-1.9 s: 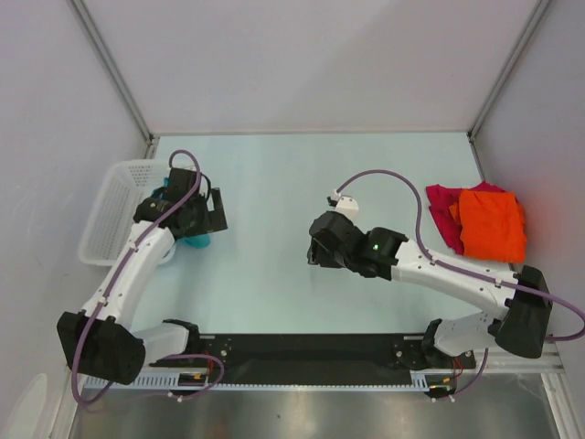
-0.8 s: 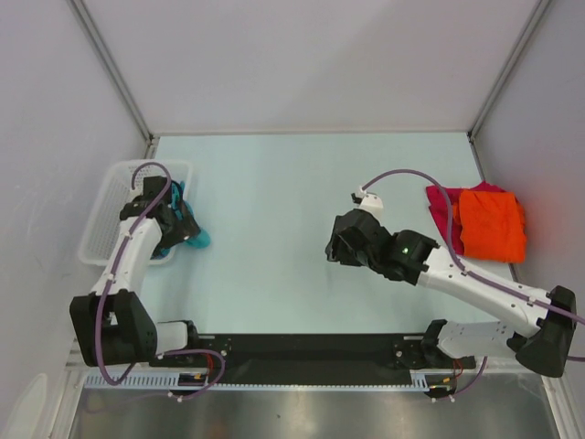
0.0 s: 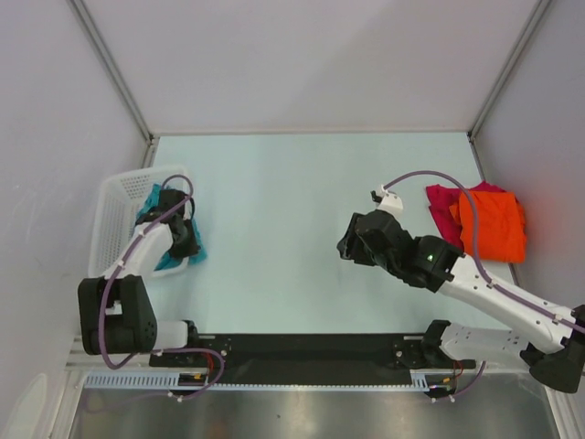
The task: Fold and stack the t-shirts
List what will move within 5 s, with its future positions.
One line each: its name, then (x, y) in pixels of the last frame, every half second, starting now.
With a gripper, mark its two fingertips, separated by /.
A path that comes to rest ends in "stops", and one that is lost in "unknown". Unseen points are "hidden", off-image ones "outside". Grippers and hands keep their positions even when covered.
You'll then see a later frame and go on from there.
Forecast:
white plastic basket: (142, 224) (202, 224) (256, 231) (286, 250) (282, 245) (266, 230) (233, 193) (190, 172) (162, 168) (150, 174) (145, 177)
teal t-shirt: (169, 231) (223, 235) (274, 245) (303, 265) (299, 260) (284, 244) (258, 200) (217, 180) (191, 174) (177, 179) (172, 182)
robot's left gripper: (190, 258)/(195, 257) (249, 258)/(255, 258) (282, 288)/(287, 290) (302, 312)/(309, 316) (299, 308)/(309, 313) (291, 286)/(305, 288) (277, 224)/(290, 221) (232, 189)/(242, 184) (208, 195)/(217, 190) (190, 209)/(200, 201) (178, 216)/(196, 199)
robot's right gripper: (339, 245)/(354, 247) (333, 246)/(347, 248) (335, 243)/(349, 245) (347, 235)/(361, 238) (347, 235)/(362, 238) (345, 236)/(359, 239) (344, 237)/(358, 240) (349, 234)/(363, 238) (350, 229)/(364, 232) stops

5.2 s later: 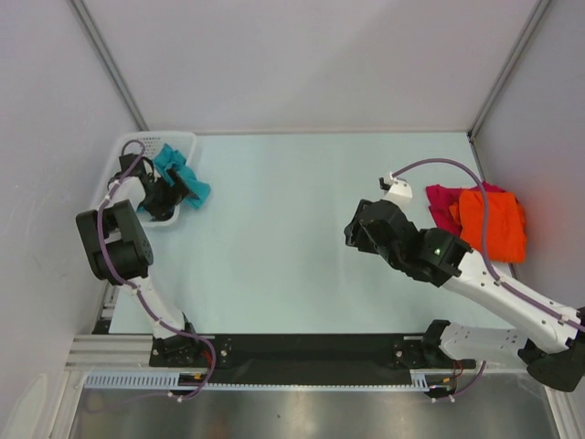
teal t-shirt: (172, 183) (170, 183) (170, 183) (170, 183) (170, 183) (170, 183) (170, 184) (171, 183) (172, 183) (174, 181) (172, 167)
robot's left gripper: (177, 219)/(196, 199) (149, 173)/(176, 155) (151, 138)/(182, 124) (179, 205)/(208, 193) (179, 216)/(207, 204) (176, 209)/(204, 197) (176, 199)/(203, 187) (177, 197)/(200, 187) (181, 180)/(182, 180) (181, 176)/(181, 176) (169, 120)/(169, 120)
robot's right gripper: (346, 229)/(360, 232) (340, 233)/(353, 235) (336, 236)/(349, 238) (328, 239)/(341, 241) (320, 242)/(333, 243) (330, 238)/(344, 239) (331, 234)/(344, 235) (330, 235)/(343, 236) (330, 236)/(343, 237) (331, 236)/(344, 237) (327, 241)/(339, 242)

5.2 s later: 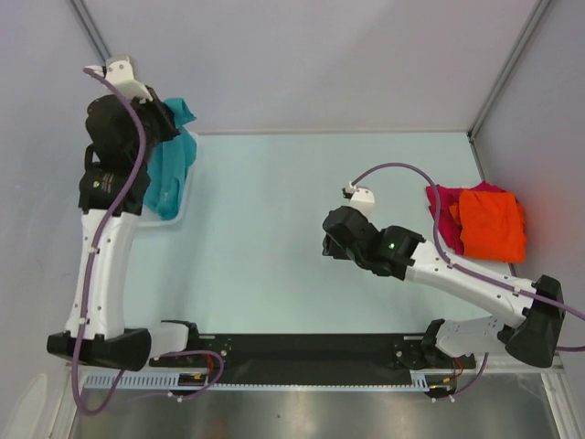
teal t-shirt: (171, 162) (197, 175) (231, 204) (261, 234) (261, 229) (252, 229) (240, 246) (228, 260) (227, 245) (224, 240) (217, 266)
robot's left gripper: (172, 107)/(172, 107) (217, 119)/(217, 119) (251, 144)/(251, 144) (265, 182)/(265, 182) (249, 156)/(249, 156) (234, 158)/(234, 158) (209, 175)/(209, 175) (198, 178)/(198, 178) (200, 151)/(200, 151) (193, 141)/(193, 141) (170, 171)/(170, 171)
robot's right gripper: (325, 242)/(337, 243) (320, 246)/(332, 247) (319, 249)/(332, 250) (314, 251)/(327, 251) (311, 250)/(324, 250) (303, 244)/(317, 244) (297, 226)/(312, 225) (286, 224)/(301, 222) (289, 235)/(305, 233) (292, 229)/(308, 227) (286, 222)/(303, 220)

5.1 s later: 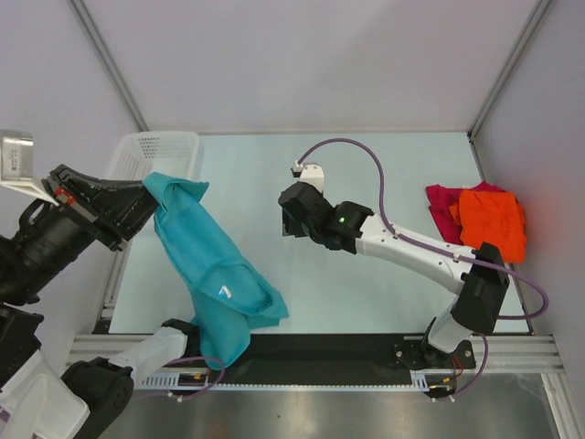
teal t-shirt: (216, 271) (219, 268) (221, 262) (220, 262) (220, 262) (220, 262) (220, 262) (221, 262) (227, 266) (256, 274) (284, 285)
robot's left gripper: (172, 177)/(172, 177) (178, 179)/(178, 179) (184, 174)/(184, 174) (181, 176)/(181, 176) (182, 174)/(182, 174) (183, 173)/(183, 173) (183, 173)/(183, 173) (187, 176)/(187, 176) (212, 183)/(212, 183) (307, 195)/(307, 195) (274, 187)/(274, 187)
robot's right gripper: (286, 222)/(302, 220) (271, 239)/(281, 237) (279, 215)/(285, 219) (269, 211)/(275, 217) (249, 252)/(255, 257) (236, 249)/(242, 254) (238, 261)/(238, 261) (282, 205)/(282, 205) (265, 240)/(267, 240) (283, 228)/(285, 229) (283, 224)/(286, 225)

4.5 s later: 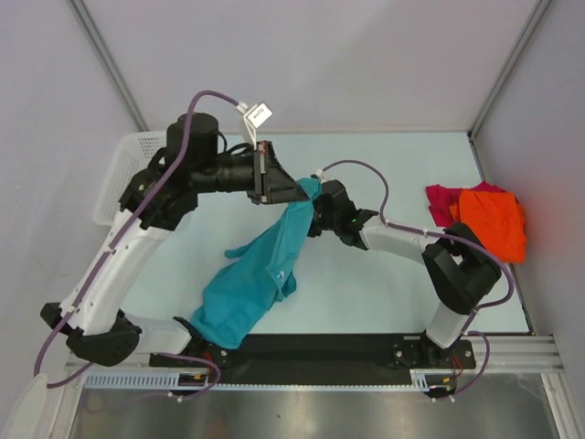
teal t-shirt: (257, 274) (285, 286) (290, 304) (275, 316) (272, 313) (272, 313) (272, 313) (272, 312) (272, 310) (275, 288) (287, 235)
robot's left gripper: (308, 194)/(308, 194) (271, 190)/(271, 190) (263, 227)/(263, 227) (262, 227)/(262, 227) (250, 220)/(250, 220) (252, 219)/(252, 219) (252, 218)/(252, 218) (250, 218)/(250, 218) (247, 219)/(247, 219) (245, 216)/(245, 216) (227, 182)/(227, 182)
robot's right gripper: (283, 229)/(285, 230) (283, 224)/(286, 225) (292, 222)/(297, 223) (302, 223)/(310, 224) (315, 283)/(324, 284) (316, 310)/(326, 311) (311, 324)/(321, 326) (302, 324)/(312, 325) (306, 322)/(306, 322) (306, 279)/(306, 279) (355, 197)/(355, 197)

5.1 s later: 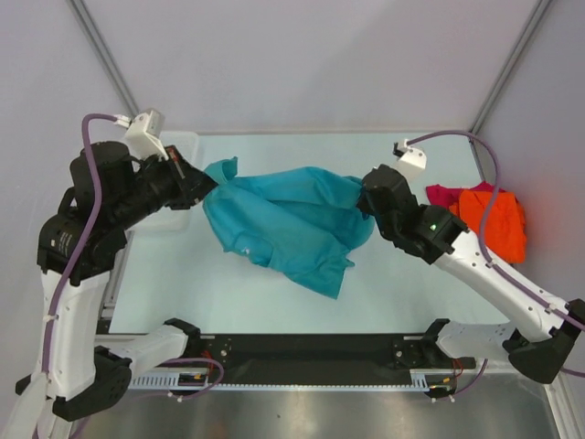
teal t-shirt: (290, 223) (280, 219) (275, 218) (270, 218) (266, 239) (262, 258) stops
robot's left gripper: (217, 179)/(217, 179) (180, 164)/(180, 164) (140, 173)/(140, 173) (138, 176)/(138, 176) (172, 194)/(172, 194) (189, 210)/(189, 210) (191, 209)/(191, 209) (197, 210)/(197, 210) stops
robot's right gripper: (365, 188)/(365, 188) (400, 164)/(400, 164) (430, 159)/(430, 159) (423, 164)/(423, 164) (413, 184)/(413, 184) (372, 237)/(373, 237) (361, 235)/(366, 236) (334, 282)/(339, 283) (319, 296)/(324, 296) (313, 291)/(319, 291) (312, 289)/(312, 289)

